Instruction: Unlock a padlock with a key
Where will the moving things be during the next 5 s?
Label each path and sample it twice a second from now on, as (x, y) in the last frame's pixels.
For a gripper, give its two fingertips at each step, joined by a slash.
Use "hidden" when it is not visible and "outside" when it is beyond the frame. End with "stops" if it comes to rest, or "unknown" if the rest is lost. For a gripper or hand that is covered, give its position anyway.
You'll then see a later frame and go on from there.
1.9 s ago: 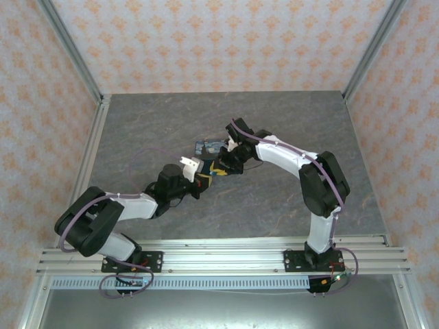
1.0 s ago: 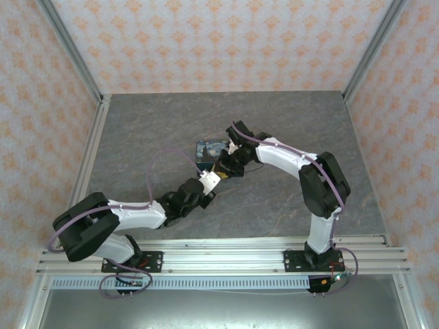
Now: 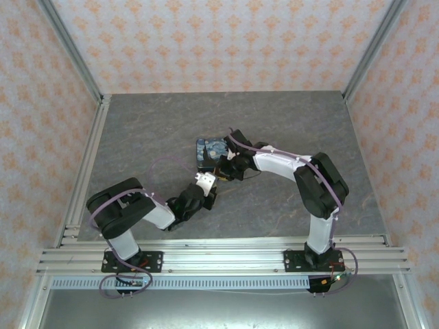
Starry Night tin box: (219, 155) (221, 157) (222, 158) (222, 159) (222, 159) (223, 160) stops
robot's right gripper: (214, 178)/(216, 178) (216, 179)/(221, 180) (218, 179)/(227, 181) (214, 182)/(222, 184) (213, 185)/(221, 187) (217, 185)/(220, 186) (215, 185)/(220, 186) (217, 186)/(228, 188) (217, 187)/(228, 190) (216, 184)/(225, 188) (216, 183)/(225, 188)

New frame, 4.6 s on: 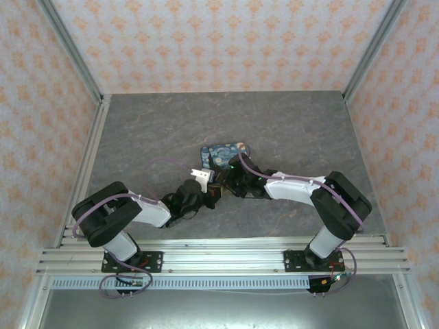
small silver key: (221, 188) (222, 188) (223, 187) (224, 188) (228, 189) (236, 192) (241, 188) (243, 190) (245, 191) (242, 193) (234, 197)
robot's left gripper: (224, 189)/(224, 189) (225, 189)/(225, 189) (225, 188)/(225, 188) (225, 188)/(225, 188) (218, 185)/(226, 187) (203, 187)/(212, 189) (208, 189)/(215, 190) (213, 192)/(216, 193) (215, 193)/(218, 193) (216, 192)/(219, 193) (210, 188)/(212, 188)
robot's right gripper: (216, 184)/(225, 188) (216, 183)/(225, 188) (217, 183)/(224, 187) (223, 186)/(225, 187) (227, 186)/(230, 187) (238, 190)/(240, 189) (241, 184)/(244, 183) (242, 189)/(244, 187) (244, 186)/(246, 184) (242, 184)/(243, 182) (231, 185)/(233, 182)

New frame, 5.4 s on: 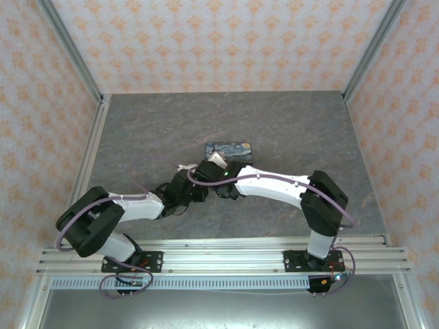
Starry Night tin box: (228, 160) (226, 163) (224, 163) (223, 163) (223, 162) (223, 162) (223, 162) (222, 161) (218, 160) (215, 162) (214, 163)
robot's left gripper: (207, 187)/(209, 187) (198, 192)/(200, 192) (176, 195)/(184, 195) (169, 202)/(181, 202) (174, 203)/(185, 202) (185, 186)/(195, 185) (186, 181)/(195, 180) (186, 179)/(195, 177) stops
robot's right gripper: (233, 175)/(235, 173) (229, 182)/(229, 179) (224, 185)/(225, 182) (222, 185)/(223, 182) (222, 183)/(223, 181) (224, 182)/(225, 179) (225, 183)/(225, 180) (220, 179)/(221, 176) (217, 176)/(217, 173) (211, 179)/(211, 177) (209, 189)/(210, 187)

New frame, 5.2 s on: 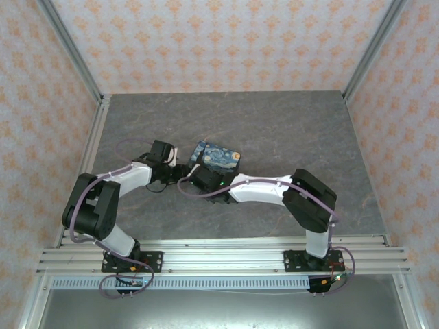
Starry Night tin box: (214, 163) (215, 160) (209, 161) (205, 161) (203, 161) (201, 163) (202, 162) (206, 159) (207, 157) stops
robot's left gripper: (183, 176)/(192, 175) (182, 175)/(190, 174) (179, 175)/(188, 174) (172, 174)/(183, 172) (168, 172)/(179, 170) (168, 172)/(179, 170) (169, 170)/(179, 168) (177, 166)/(184, 164) (178, 163)/(185, 161) (178, 161)/(185, 158) (176, 159)/(184, 157)
robot's right gripper: (209, 188)/(210, 186) (211, 183)/(211, 181) (204, 184)/(205, 181) (201, 184)/(201, 182) (207, 184)/(207, 182) (205, 187)/(205, 185) (207, 185)/(207, 182) (206, 183)/(206, 181) (205, 179)/(205, 177) (203, 177)/(203, 175) (202, 175)/(201, 173)

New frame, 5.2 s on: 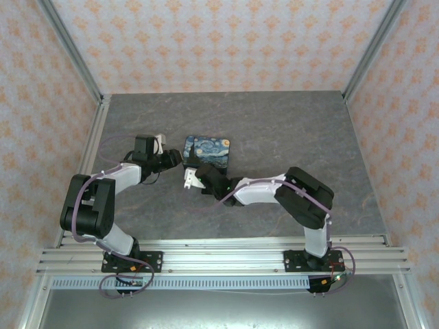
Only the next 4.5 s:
robot's left gripper: (176, 159)/(184, 157) (183, 167)/(189, 165) (180, 169)/(187, 167) (160, 158)/(174, 158) (134, 161)/(160, 161) (132, 167)/(157, 168) (134, 159)/(159, 158) (137, 153)/(161, 153) stops
robot's right gripper: (201, 176)/(201, 174) (185, 171)/(185, 170) (200, 175)/(200, 175) (229, 159)/(230, 159) (276, 154)/(304, 151) (307, 162)/(335, 168) (306, 164)/(331, 169) (297, 156)/(321, 158) (301, 151)/(325, 154) (301, 151)/(325, 154)

